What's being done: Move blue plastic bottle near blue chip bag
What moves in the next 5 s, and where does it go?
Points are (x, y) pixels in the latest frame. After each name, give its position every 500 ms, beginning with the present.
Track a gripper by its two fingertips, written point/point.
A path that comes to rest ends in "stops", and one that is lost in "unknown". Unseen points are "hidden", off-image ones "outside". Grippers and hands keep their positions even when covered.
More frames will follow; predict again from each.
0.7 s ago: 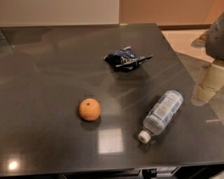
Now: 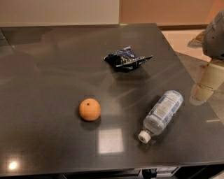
clear plastic bottle with blue label: (162, 114) (162, 114) (162, 114) (162, 114) (162, 114) (161, 111) (162, 101) (158, 86) (153, 77) (150, 74) (151, 75)
robot gripper: (188, 45)/(194, 103) (170, 59)/(186, 114) (152, 72)/(179, 125) (147, 82)/(182, 131) (150, 93)/(177, 128) (155, 99)/(171, 120) (158, 88)/(170, 106) (156, 76)/(163, 91) (153, 69)/(157, 82) (151, 67)/(154, 79) (151, 68)/(153, 81)

